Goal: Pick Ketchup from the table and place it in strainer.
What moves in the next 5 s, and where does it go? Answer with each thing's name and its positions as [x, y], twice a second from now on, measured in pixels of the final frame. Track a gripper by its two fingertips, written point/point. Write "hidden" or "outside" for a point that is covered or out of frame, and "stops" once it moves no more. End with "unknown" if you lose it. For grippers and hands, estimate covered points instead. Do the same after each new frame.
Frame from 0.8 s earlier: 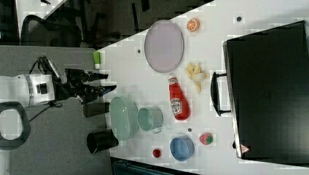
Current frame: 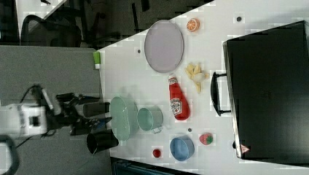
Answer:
red ketchup bottle: [178, 99] [178, 99] [178, 99] [178, 99] [177, 100] [175, 101] [172, 102] [159, 102] [127, 100] [117, 107] [116, 112]
black robot gripper: [100, 99]/[112, 118] [128, 99]/[138, 109] [152, 100]/[160, 101] [165, 101]/[172, 102] [174, 102]/[180, 103] [173, 104]/[179, 105] [172, 106]/[178, 108] [161, 107]/[167, 108] [130, 107]/[136, 107] [119, 113]/[125, 114] [118, 118]/[124, 119]

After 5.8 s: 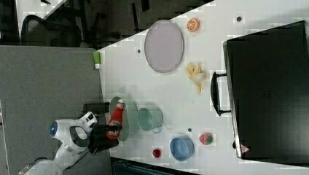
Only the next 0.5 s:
red ketchup bottle: [115, 121] [121, 123]
black robot gripper: [117, 127]/[122, 128] [113, 122]/[119, 122]

